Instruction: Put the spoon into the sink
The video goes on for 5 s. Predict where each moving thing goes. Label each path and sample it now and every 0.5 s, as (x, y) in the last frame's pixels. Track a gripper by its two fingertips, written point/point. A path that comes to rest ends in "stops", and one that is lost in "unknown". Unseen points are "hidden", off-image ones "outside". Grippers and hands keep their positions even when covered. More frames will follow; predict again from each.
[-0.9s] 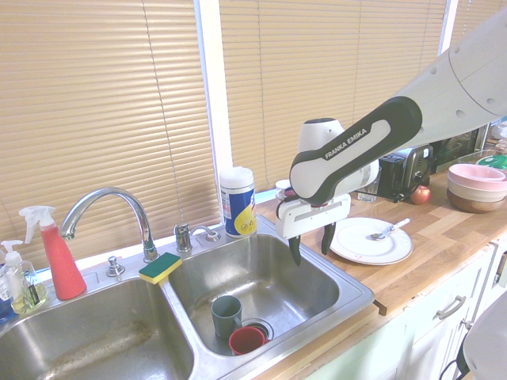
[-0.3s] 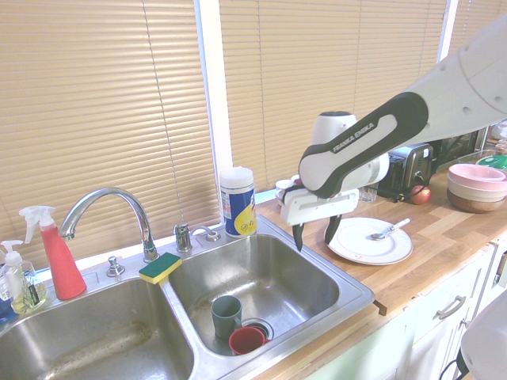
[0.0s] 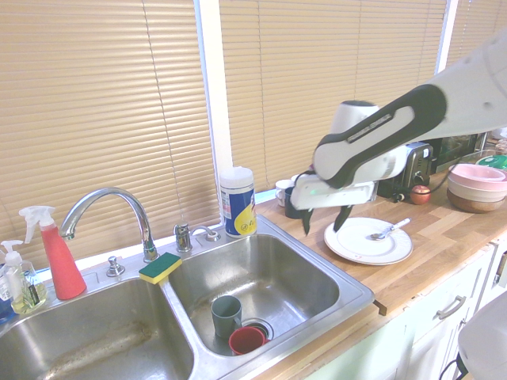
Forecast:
white-handled metal spoon: (390, 230) (390, 230) (390, 230) (390, 230) (390, 230) (390, 230) (388, 230) (387, 230) (381, 227) (358, 218) (336, 208)
robot gripper: (307, 235)/(335, 231) (335, 220)/(364, 223) (357, 211)/(386, 219) (370, 213)/(398, 223) (382, 216)/(410, 226) (380, 222)/(407, 232) (385, 222)/(401, 229) (387, 223)/(396, 227) (381, 222)/(385, 224) (358, 210)/(362, 213) (334, 199)/(339, 201)

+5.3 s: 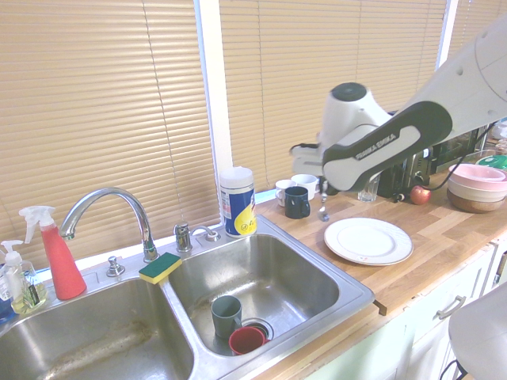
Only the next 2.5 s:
white-handled metal spoon: (324, 203) (288, 234) (269, 267) (255, 291) (260, 315) (264, 321)
robot gripper: (322, 193)/(327, 195) (283, 222)/(288, 222) (262, 257)/(267, 255) (248, 283)/(254, 280) (252, 308)/(257, 305) (258, 317)/(265, 314)

